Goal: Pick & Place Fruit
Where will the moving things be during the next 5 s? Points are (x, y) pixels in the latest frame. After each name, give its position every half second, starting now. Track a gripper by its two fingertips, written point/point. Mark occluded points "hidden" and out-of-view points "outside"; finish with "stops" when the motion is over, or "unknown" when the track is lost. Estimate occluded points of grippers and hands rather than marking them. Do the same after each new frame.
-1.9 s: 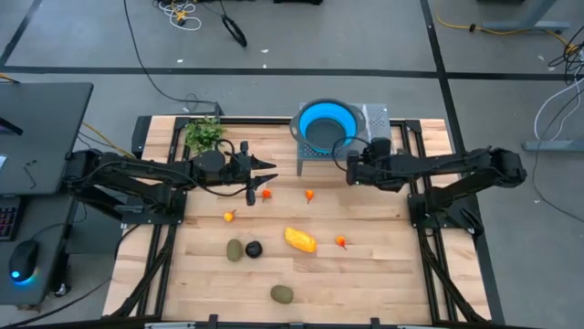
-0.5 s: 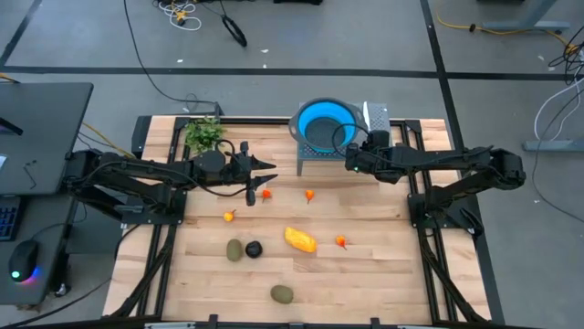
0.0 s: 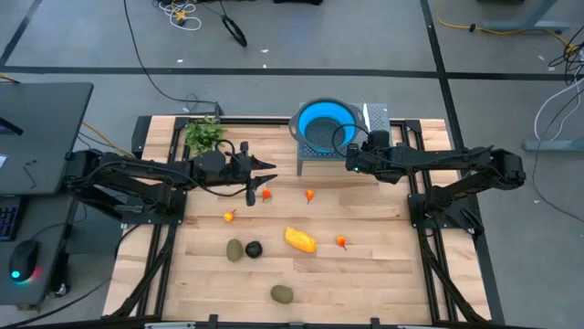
knife with light blue handle: (369, 131) (369, 131) (368, 137) (366, 144) (365, 139) (365, 139) (365, 139) (364, 137) (363, 133) stops
robot's right gripper: (369, 139)/(373, 139) (369, 142)/(373, 141) (364, 155)/(368, 154) (371, 173)/(375, 171) (371, 185)/(374, 181) (368, 180)/(370, 176) (368, 172)/(369, 170) (364, 166)/(365, 164) (363, 162)/(365, 160) (358, 164)/(359, 163) (361, 175)/(362, 173)

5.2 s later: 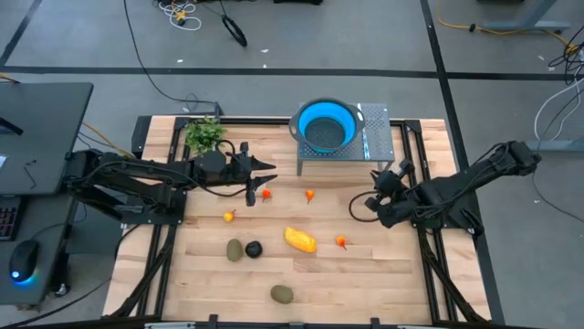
robot's right gripper: (371, 172)/(372, 171) (374, 165)/(376, 164) (366, 165)/(368, 164) (366, 163)/(368, 162) (365, 161)/(366, 160) (361, 160)/(363, 159) (363, 157)/(364, 156) (361, 160)/(362, 159) (367, 169)/(368, 167) (371, 168)/(373, 166) (370, 161)/(372, 159)

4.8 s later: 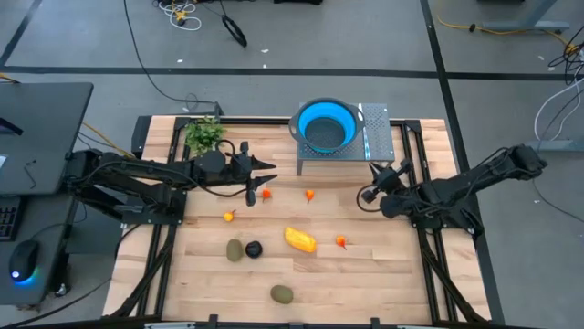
robot's left gripper: (276, 167)/(277, 175) (276, 164)/(277, 172) (276, 165)/(277, 172) (275, 165)/(277, 173) (275, 165)/(277, 173) (277, 170)/(278, 178) (276, 167)/(279, 174) (267, 168)/(275, 177) (264, 179)/(273, 186) (262, 181)/(271, 188) (258, 185)/(271, 194)
robot's right gripper: (369, 164)/(371, 162) (369, 159)/(371, 158) (363, 160)/(365, 158) (359, 168)/(360, 166) (348, 202)/(349, 201) (346, 208)/(346, 206) (337, 216)/(338, 213) stops

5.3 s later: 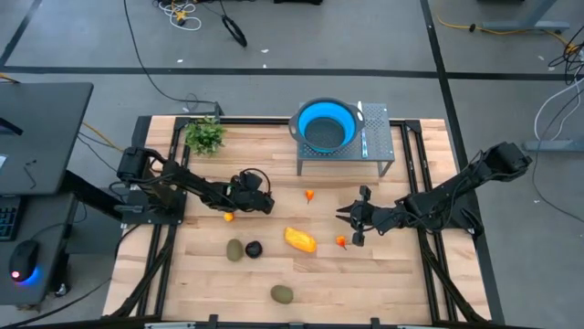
small red-orange fruit: hidden (265, 193) (265, 192) (264, 191) (262, 191) hidden hidden hidden (314, 119) (330, 136) (332, 134)
robot's left gripper: (257, 184)/(270, 192) (258, 186)/(269, 194) (260, 189)/(271, 198) (259, 189)/(270, 199) (254, 186)/(265, 195) (257, 187)/(263, 192) (270, 186)/(275, 191) (285, 163)/(289, 171) (311, 114)/(317, 123) (309, 103)/(318, 115) (302, 150)/(309, 166)

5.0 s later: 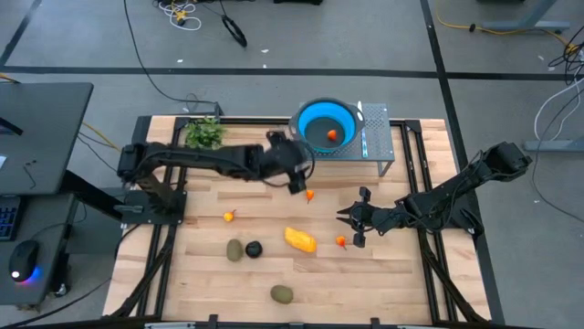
small red-orange fruit: (340, 240) (340, 240) (340, 240) (340, 240) (340, 240) (340, 240) (335, 241) (327, 207) (318, 163) (320, 132) (317, 127)
robot's left gripper: (302, 150)/(309, 166) (287, 190)/(292, 205) (283, 201)/(288, 216) (274, 201)/(280, 215) stops
robot's right gripper: (336, 218)/(337, 213) (335, 219)/(336, 214) (335, 241)/(334, 233) (335, 247)/(336, 233) (336, 246)/(339, 233) (338, 245)/(339, 236) (333, 247)/(333, 238) (326, 214)/(330, 205) (310, 160)/(317, 152) (315, 134)/(324, 126) (318, 135)/(329, 126)

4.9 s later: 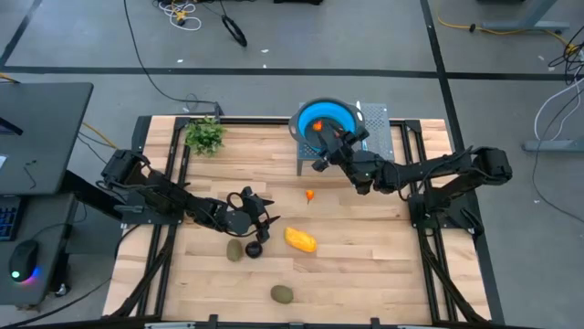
small red-orange fruit: (318, 126) (315, 131) (312, 136) stops
yellow mango: (300, 239) (300, 239) (300, 239) (300, 239) (300, 239) (300, 239) (299, 241) (297, 243) (295, 245) (292, 249) (292, 249)
robot's right gripper: (318, 133)/(329, 124) (310, 164)/(321, 152) (309, 213)/(313, 199) (314, 224)/(316, 211) (313, 243)/(315, 230) (306, 256)/(307, 242) (303, 260)/(304, 245) (301, 259)/(302, 242) (300, 256)/(302, 239) stops

